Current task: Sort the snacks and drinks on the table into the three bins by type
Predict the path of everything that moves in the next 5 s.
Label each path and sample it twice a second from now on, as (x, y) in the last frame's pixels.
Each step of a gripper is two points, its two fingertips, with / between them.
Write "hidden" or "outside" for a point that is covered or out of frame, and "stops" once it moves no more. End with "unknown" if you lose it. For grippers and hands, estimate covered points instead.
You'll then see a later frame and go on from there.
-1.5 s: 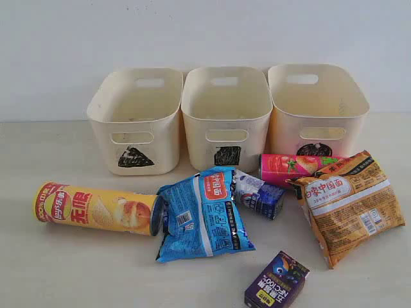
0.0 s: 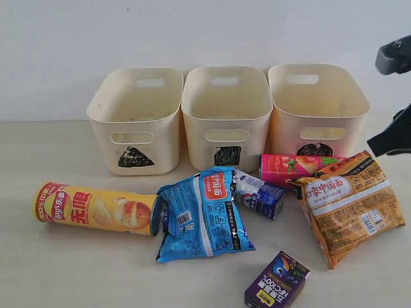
orange noodle packet: (349, 207) (349, 207) (349, 207) (349, 207) (349, 207) (342, 214) (336, 165) (331, 102) (360, 33) (342, 42) (315, 107)
robot's right gripper: (386, 152)/(392, 149) (370, 163)/(404, 163) (380, 179)/(399, 178) (364, 177)/(386, 177) (352, 203)/(370, 204) (341, 213)/(349, 213) (354, 178)/(361, 176) (346, 111)/(354, 110) (361, 33)/(375, 36) (340, 42)/(358, 40) (310, 77)/(343, 73)

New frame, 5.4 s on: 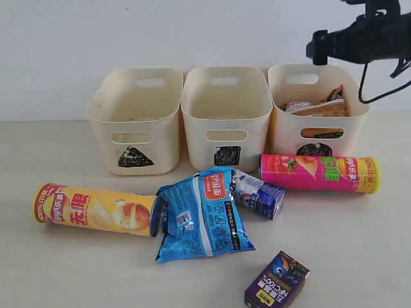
blue noodle packet: (202, 216) (202, 216) (202, 216) (202, 216) (202, 216) (202, 216) (202, 216) (202, 218) (202, 212) (206, 172) (232, 105)
yellow chip can: (98, 209) (98, 209) (98, 209) (98, 209) (98, 209) (98, 209) (97, 210) (94, 214) (92, 216) (97, 207) (105, 195)
robot's right gripper: (308, 53)/(355, 47) (313, 65)/(314, 65) (317, 125)/(317, 125) (234, 171)/(270, 165) (223, 213)/(266, 213) (207, 220)/(250, 223) (194, 230)/(236, 233) (192, 231)/(228, 235) (201, 233)/(215, 234) (194, 189)/(209, 189) (233, 115)/(248, 115)

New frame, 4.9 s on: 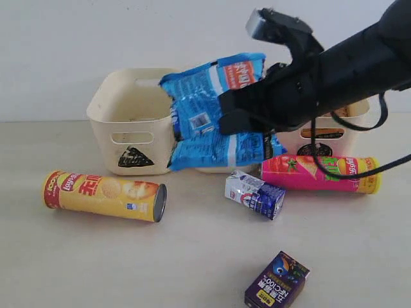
blue noodle packet: (222, 114) (273, 66) (305, 43) (308, 61) (307, 87) (307, 89) stops
yellow chip can: (104, 196) (108, 191) (107, 191) (102, 200) (99, 206) (98, 207) (101, 202) (105, 196) (107, 192) stops
robot's right gripper: (216, 133)/(231, 132) (284, 49)/(298, 51) (300, 58)/(313, 58) (306, 71)/(318, 70) (294, 72)/(331, 69) (323, 50)/(336, 46) (297, 103)/(297, 102) (151, 169)/(152, 168) (81, 202)/(100, 173) (60, 219)/(83, 183) (71, 222)/(89, 185)

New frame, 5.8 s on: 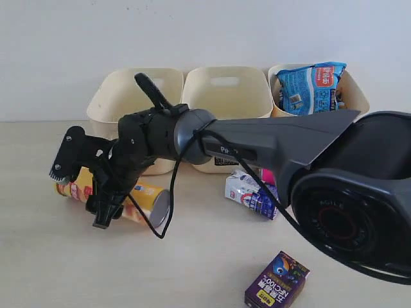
yellow chip can: (112, 196) (97, 162) (82, 128) (73, 75) (91, 35) (126, 59) (133, 102) (137, 125) stops
robot's right gripper: (94, 213)/(106, 175) (107, 221)/(120, 188) (91, 186)/(111, 157) (43, 88)/(77, 64) (62, 41)/(98, 24) (110, 62)/(141, 51) (112, 78)/(149, 64) (114, 84)/(114, 84) (138, 124)/(138, 124) (170, 119)/(170, 119) (237, 139)/(237, 139)

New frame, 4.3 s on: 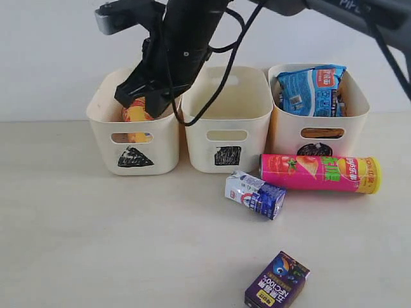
robot's right gripper: (150, 115)/(150, 115) (206, 141)/(206, 141) (293, 142)/(293, 142) (346, 148)/(346, 148) (343, 164)/(343, 164) (327, 171)/(327, 171) (328, 190)/(322, 148) (322, 195)/(316, 154) (323, 199)/(316, 158) (319, 203)/(317, 169) (311, 171)/(317, 136)

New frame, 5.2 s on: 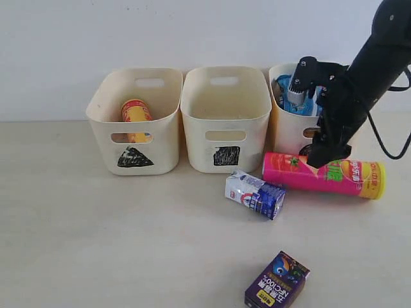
pink chip can: (323, 175) (323, 176) (323, 175) (323, 175) (323, 175) (320, 178) (317, 182) (317, 182) (319, 174) (321, 166) (323, 159)
robot's right gripper: (310, 165)/(319, 130) (363, 172)/(384, 148) (385, 202)/(381, 172) (367, 191)/(368, 158) (362, 196)/(364, 164) (358, 204)/(359, 173) (332, 190)/(332, 156) (326, 197)/(334, 163) (324, 206)/(331, 172) (325, 204)/(330, 177) (334, 181)/(339, 152)

